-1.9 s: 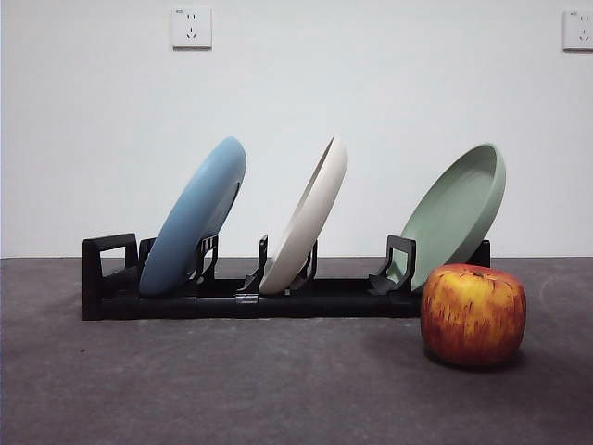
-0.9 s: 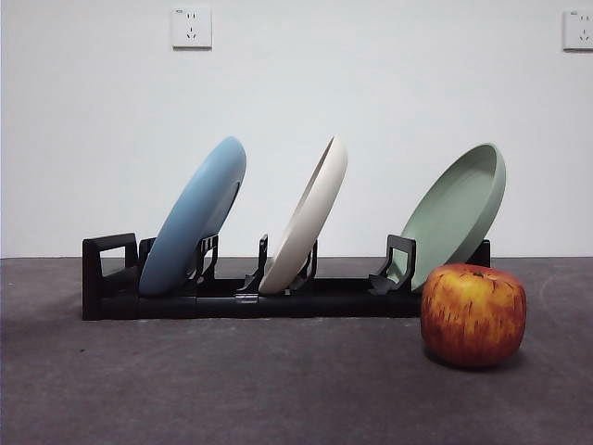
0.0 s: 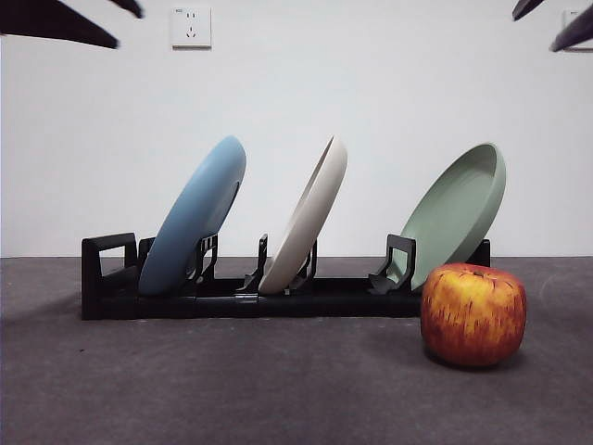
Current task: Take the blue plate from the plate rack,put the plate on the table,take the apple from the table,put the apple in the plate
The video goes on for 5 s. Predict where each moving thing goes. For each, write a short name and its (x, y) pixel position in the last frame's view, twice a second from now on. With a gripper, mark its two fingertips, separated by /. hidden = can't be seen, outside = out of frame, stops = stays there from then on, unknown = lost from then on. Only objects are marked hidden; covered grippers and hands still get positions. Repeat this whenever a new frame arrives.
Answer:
blue plate: (193, 216) (193, 216) (192, 214) (182, 124) (145, 55) (176, 242) (216, 348) stops
red-yellow apple: (473, 314) (473, 314) (473, 314) (473, 314) (473, 314) (473, 314) (473, 314) (473, 314) (467, 306) (390, 202) (260, 291)
left gripper: (119, 45)/(143, 16) (211, 120)/(239, 105) (230, 145)/(241, 146) (225, 90)/(235, 93) outside (256, 232)/(259, 242) (285, 298)/(307, 303) (275, 44)/(365, 22) outside outside outside
right gripper: (514, 19)/(551, 50) (518, 28)/(561, 62) (519, 30)/(562, 64) (520, 31)/(563, 65) (520, 31)/(563, 64) (523, 33)/(567, 66) (506, 56)/(562, 93) (444, 140)/(540, 183) (403, 308)/(506, 304) (333, 220)/(427, 224) (202, 321)/(297, 314)

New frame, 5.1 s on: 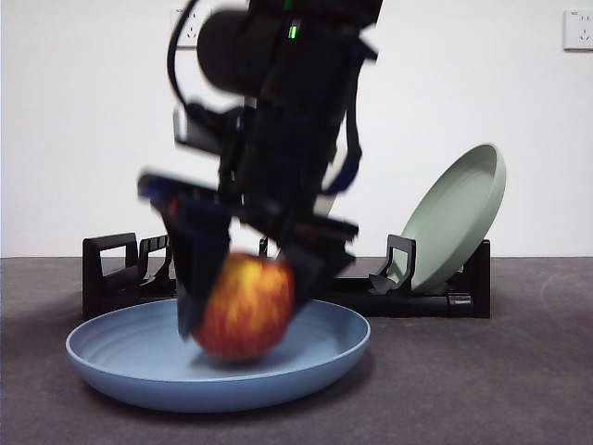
right gripper: (184, 337)/(280, 329) (179, 335)/(292, 332) (313, 99)/(359, 103) outside (410, 126)/(413, 135) (410, 124)/(413, 134) (410, 125)/(413, 134) (410, 125)/(413, 134) (410, 125)/(413, 134) outside outside

